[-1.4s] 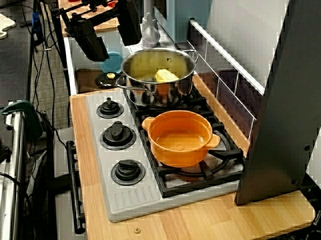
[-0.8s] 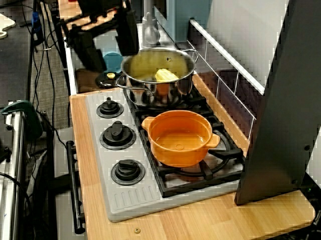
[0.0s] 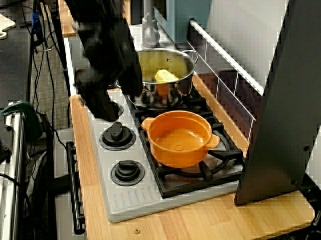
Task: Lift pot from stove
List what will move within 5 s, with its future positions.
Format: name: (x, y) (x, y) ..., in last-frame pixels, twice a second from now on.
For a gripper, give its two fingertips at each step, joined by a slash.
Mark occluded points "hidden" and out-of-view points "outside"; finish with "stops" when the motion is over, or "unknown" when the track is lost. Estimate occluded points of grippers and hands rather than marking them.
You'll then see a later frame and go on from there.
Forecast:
orange pot with two handles: (181, 139) (181, 139) (181, 139) (181, 139) (181, 139) (181, 139) (181, 139) (181, 139) (181, 139) (175, 134) (174, 133)
black robot gripper: (111, 119)/(134, 94) (126, 124)/(145, 100) (142, 130)/(157, 105) (152, 136)/(165, 111) (157, 148)/(170, 121) (159, 161)/(172, 132) (158, 165)/(171, 139) (158, 166)/(171, 144) (157, 168)/(171, 149) (162, 164)/(168, 147) (163, 162)/(168, 146)

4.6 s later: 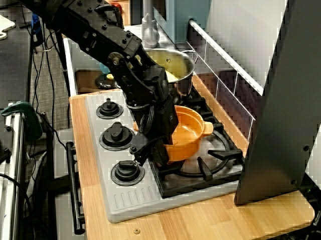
orange pot with two handles: (174, 134) (174, 132) (172, 130) (169, 126) (167, 121) (168, 112) (167, 99) (164, 90) (160, 78) (161, 73) (160, 67)
black robot gripper: (163, 163)/(168, 147) (163, 162)/(167, 146) (160, 159)/(165, 143) (157, 153)/(162, 137) (154, 146)/(160, 131) (156, 137)/(161, 119) (153, 123)/(158, 104) (148, 112)/(153, 93) (143, 100)/(147, 80) (143, 94)/(148, 74) (141, 86)/(146, 66)

